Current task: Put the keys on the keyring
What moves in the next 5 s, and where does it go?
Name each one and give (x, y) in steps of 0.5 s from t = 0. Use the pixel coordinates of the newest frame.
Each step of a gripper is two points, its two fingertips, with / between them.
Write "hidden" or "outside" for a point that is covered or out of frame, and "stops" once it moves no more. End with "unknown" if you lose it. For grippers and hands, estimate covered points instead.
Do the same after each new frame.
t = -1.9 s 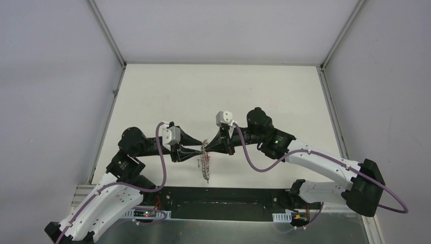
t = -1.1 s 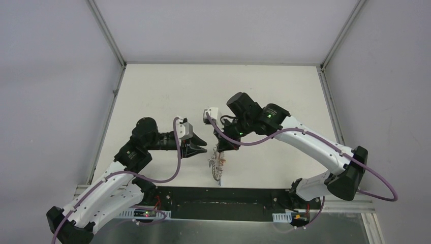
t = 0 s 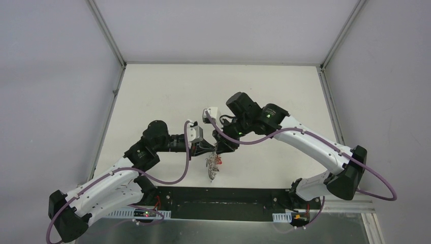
large metal keyring with tagged keys: (213, 164) (208, 156) (211, 154) (211, 154) (210, 154) (210, 154) (210, 154) (210, 155) (214, 156) (216, 156) (216, 161)
robot's left gripper: (216, 148)/(216, 148) (209, 142)/(209, 142) (210, 139)/(210, 139) (209, 139)/(209, 139) (210, 139)/(210, 139) (210, 139)/(210, 139) (210, 139)/(210, 139) (209, 139)/(209, 139) (208, 138)/(209, 143) (209, 136)/(211, 145) (214, 142)/(215, 148)
robot's right gripper: (216, 152)/(217, 149) (218, 144)/(219, 134) (215, 143)/(214, 137) (213, 141)/(213, 139) (214, 143)/(214, 143) (215, 142)/(215, 135) (212, 141)/(211, 137) (211, 141)/(211, 140) (214, 144)/(214, 144) (217, 142)/(217, 142) (218, 147)/(218, 147)

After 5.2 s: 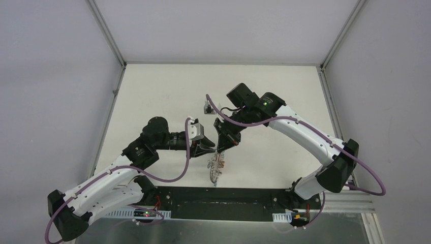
large metal keyring with tagged keys: (216, 166) (216, 164) (215, 161) (213, 153) (213, 153) (216, 154) (220, 156) (223, 159) (221, 164) stops
robot's left gripper: (215, 145)/(216, 149) (218, 150)/(218, 150) (214, 149)/(214, 149) (211, 140)/(211, 140) (213, 139)/(213, 139) (213, 140)/(213, 140) (210, 137)/(211, 142) (217, 142)/(218, 147) (223, 147)/(223, 151) (223, 149)/(223, 149) (217, 149)/(217, 149)
robot's right gripper: (218, 151)/(218, 151) (218, 151)/(218, 151) (217, 148)/(220, 139) (222, 148)/(223, 137) (216, 140)/(216, 134) (215, 140)/(215, 140) (220, 145)/(220, 145) (225, 150)/(225, 150) (224, 150)/(224, 150) (224, 151)/(224, 151) (224, 146)/(225, 138)

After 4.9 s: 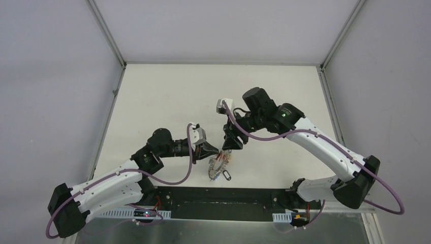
large metal keyring with tagged keys: (220, 164) (216, 158) (217, 157) (219, 157) (219, 156) (218, 157) (218, 157) (217, 158) (221, 155) (230, 148) (222, 150)
robot's left gripper: (219, 150)/(219, 150) (216, 144)/(216, 144) (216, 144)/(216, 144) (216, 144)/(216, 144) (216, 144)/(216, 144) (216, 144)/(216, 144) (216, 144)/(216, 144) (216, 145)/(216, 145) (222, 140)/(222, 140) (233, 134)/(233, 134) (225, 138)/(225, 138)
robot's right gripper: (223, 148)/(224, 140) (221, 146)/(221, 141) (220, 143)/(220, 143) (221, 144)/(221, 144) (221, 146)/(221, 145) (220, 147)/(220, 147) (220, 148)/(220, 145) (224, 148)/(226, 135) (225, 148)/(230, 130) (234, 143)/(242, 123) (233, 142)/(241, 122)

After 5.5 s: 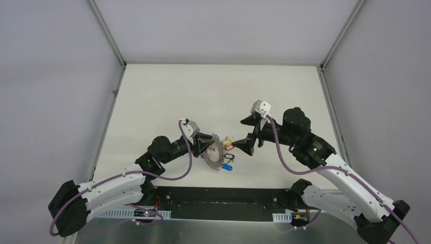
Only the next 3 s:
large metal keyring with tagged keys: (213, 152) (209, 156) stops
robot's left gripper: (212, 136)/(214, 139) (200, 132)/(212, 145) (193, 127)/(208, 136) (166, 123)/(182, 122) (153, 122)/(171, 121) (153, 121)/(170, 121) (154, 116)/(171, 117)
robot's right gripper: (232, 142)/(240, 123) (230, 142)/(238, 123) (231, 133)/(241, 120) (256, 123)/(272, 120) (271, 118)/(289, 119) (274, 119)/(292, 121) (275, 117)/(294, 118)

